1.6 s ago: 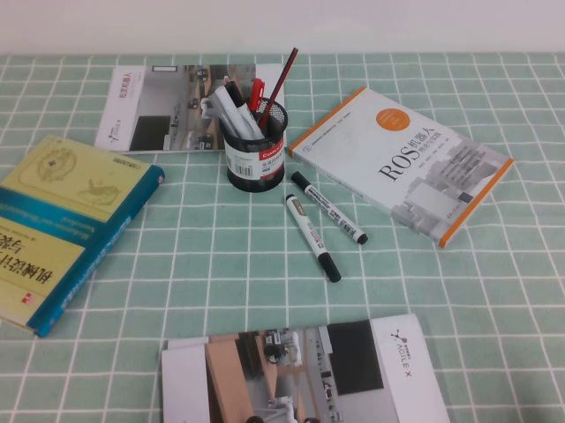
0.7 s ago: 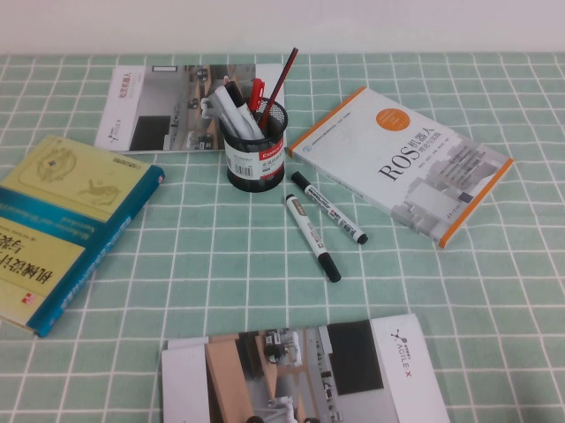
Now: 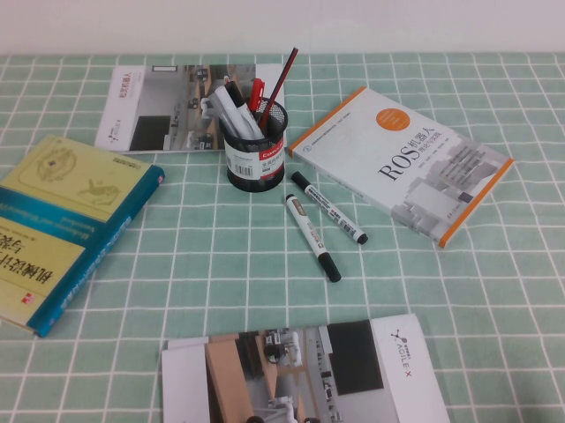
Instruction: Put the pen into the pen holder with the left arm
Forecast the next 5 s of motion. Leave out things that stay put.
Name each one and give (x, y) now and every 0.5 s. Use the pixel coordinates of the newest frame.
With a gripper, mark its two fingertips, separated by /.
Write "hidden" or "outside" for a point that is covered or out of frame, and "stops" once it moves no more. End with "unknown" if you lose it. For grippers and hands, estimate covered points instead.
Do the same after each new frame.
white marker with black cap: (313, 238) (313, 238) (313, 238) (313, 238) (313, 238) (313, 238) (312, 239) (301, 242) (351, 178) (332, 73) (248, 53)
robot's left gripper: outside outside (99, 252)/(99, 252) (312, 245)/(312, 245) (346, 229)/(364, 230) (312, 233)/(345, 229) (315, 242)/(340, 239) (309, 253)/(318, 254) (360, 192)/(369, 196) (330, 83)/(340, 86) (263, 68)/(272, 68)

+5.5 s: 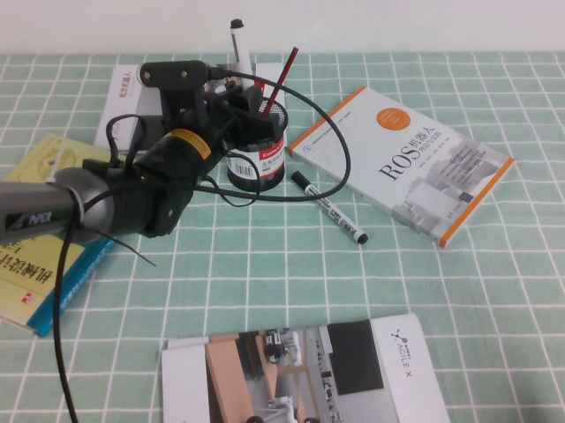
white marker with black cap: (246, 73) (247, 63) (248, 68) (248, 85) (262, 103) (269, 106) stops
robot's left gripper: (261, 88)/(269, 87) (260, 75)/(269, 74) (262, 89)/(271, 89) (261, 98)/(269, 98) (250, 79)/(275, 78) (253, 43)/(263, 44) (123, 87)/(124, 87) (93, 244)/(93, 244) (76, 270)/(76, 270) outside outside

